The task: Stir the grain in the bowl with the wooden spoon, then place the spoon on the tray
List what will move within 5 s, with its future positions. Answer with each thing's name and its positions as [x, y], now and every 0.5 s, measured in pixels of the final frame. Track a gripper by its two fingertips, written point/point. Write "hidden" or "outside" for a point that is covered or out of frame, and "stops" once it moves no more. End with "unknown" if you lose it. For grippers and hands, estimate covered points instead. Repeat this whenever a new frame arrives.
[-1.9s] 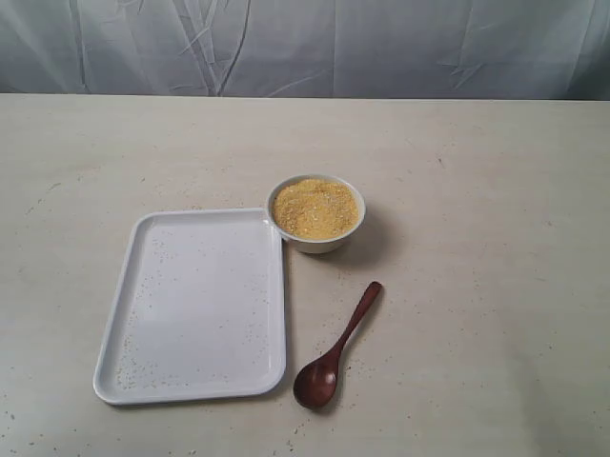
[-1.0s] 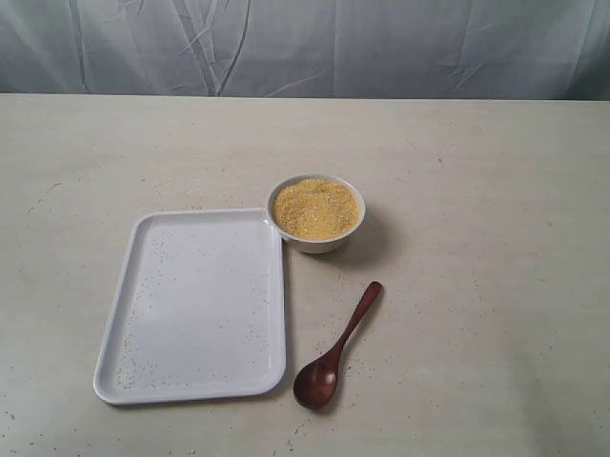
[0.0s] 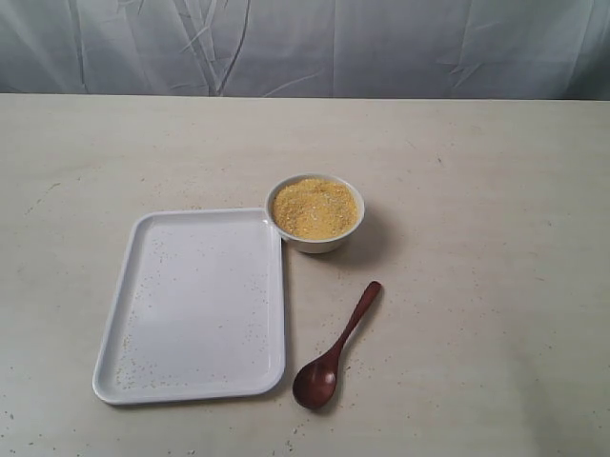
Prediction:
dark wooden spoon: [335, 350] [335, 350] [335, 350] [335, 350] [335, 350] [333, 345] [341, 313] [319, 186] [306, 175] [297, 201] [294, 201]
robot's left gripper: outside outside [117, 205]/[118, 206] [322, 281]/[322, 281] [343, 307]/[375, 331] [343, 325]/[369, 346] [368, 296]/[376, 302] [328, 113]/[339, 110] [278, 165]/[286, 159] [283, 202]/[309, 180] [222, 134]/[245, 141]

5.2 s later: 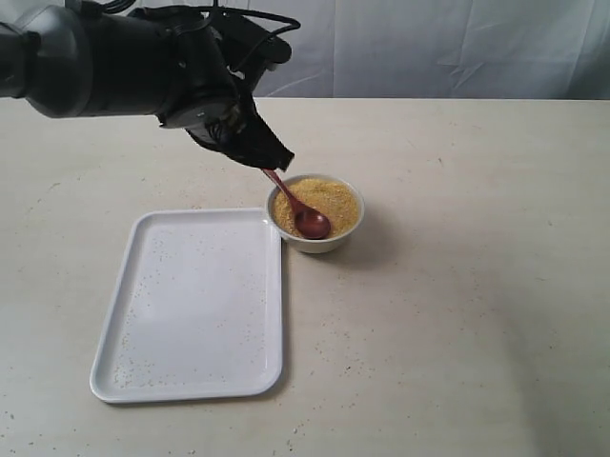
dark wooden spoon: [294, 201] [294, 201] [294, 201] [286, 202] [280, 204] stops
robot's left gripper: [234, 136]/[236, 137] [278, 134]/[278, 135] [280, 151]/[280, 151] [258, 171]/[259, 171] [247, 174]/[248, 174] [289, 69]/[289, 69] [240, 131]/[241, 131] [204, 196]/[205, 195] [220, 205]/[229, 169] [218, 203]/[228, 167] [231, 193]/[236, 174]

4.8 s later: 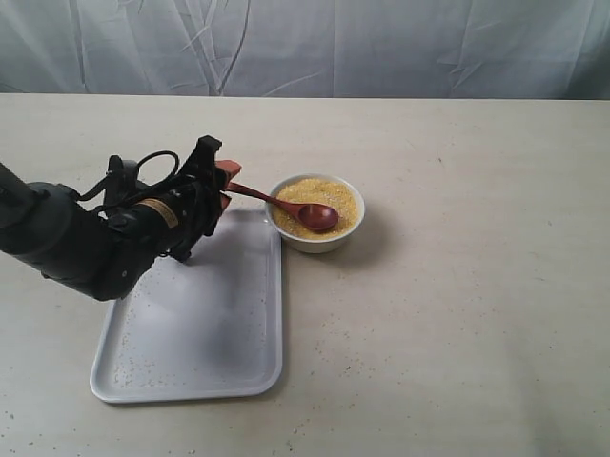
dark wooden spoon: [280, 205] [282, 205] [291, 185] [291, 151] [287, 166] [306, 143] [307, 158] [322, 155] [299, 160] [305, 169] [315, 143]
robot's left gripper: [227, 198]/[236, 166] [234, 177]/[236, 170] [239, 137]/[239, 130] [282, 68]/[287, 64] [286, 113]/[293, 111] [304, 78]/[310, 76] [318, 101]/[325, 101] [338, 85]/[345, 86] [318, 111]/[324, 112] [317, 111]/[323, 112] [325, 81]/[331, 82]

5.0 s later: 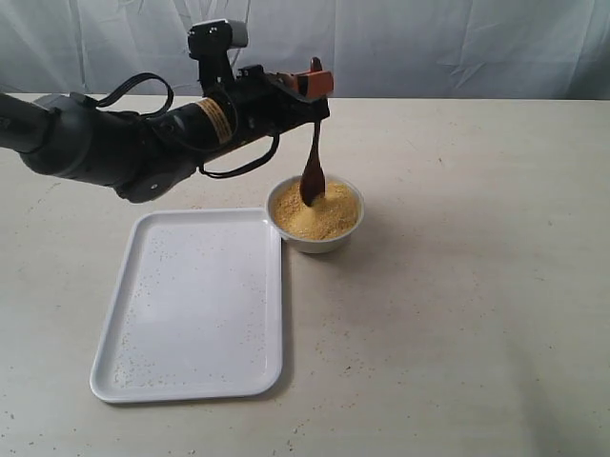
dark wooden spoon: [315, 143] [311, 148] [270, 142] [191, 237] [170, 280] [177, 296] stops
robot's left gripper: [325, 81]/[331, 82] [316, 90]/[322, 89] [277, 71]/[283, 68] [218, 172]/[224, 170] [185, 220]/[191, 217] [167, 229]/[200, 216] [160, 169]/[187, 169] [11, 120]/[12, 120] [30, 242]/[30, 242] outside outside

